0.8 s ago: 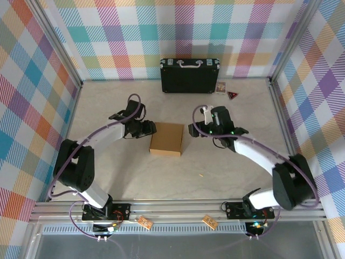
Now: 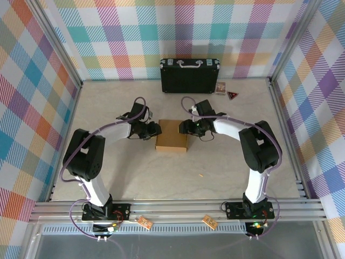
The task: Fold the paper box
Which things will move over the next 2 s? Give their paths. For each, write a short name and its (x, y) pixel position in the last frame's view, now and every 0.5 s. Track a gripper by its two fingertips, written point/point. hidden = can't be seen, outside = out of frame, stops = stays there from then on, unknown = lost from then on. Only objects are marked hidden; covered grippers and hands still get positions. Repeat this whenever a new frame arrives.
brown cardboard box: (172, 135) (194, 126) stops
robot's left gripper: (157, 135)/(161, 133) (179, 126)/(182, 124) (160, 126)/(171, 122) (112, 128)/(127, 125) (107, 137)/(121, 136)
robot's right gripper: (179, 132)/(187, 133) (200, 120)/(209, 124) (212, 113)/(228, 117) (225, 130)/(244, 129) (229, 129)/(248, 129)

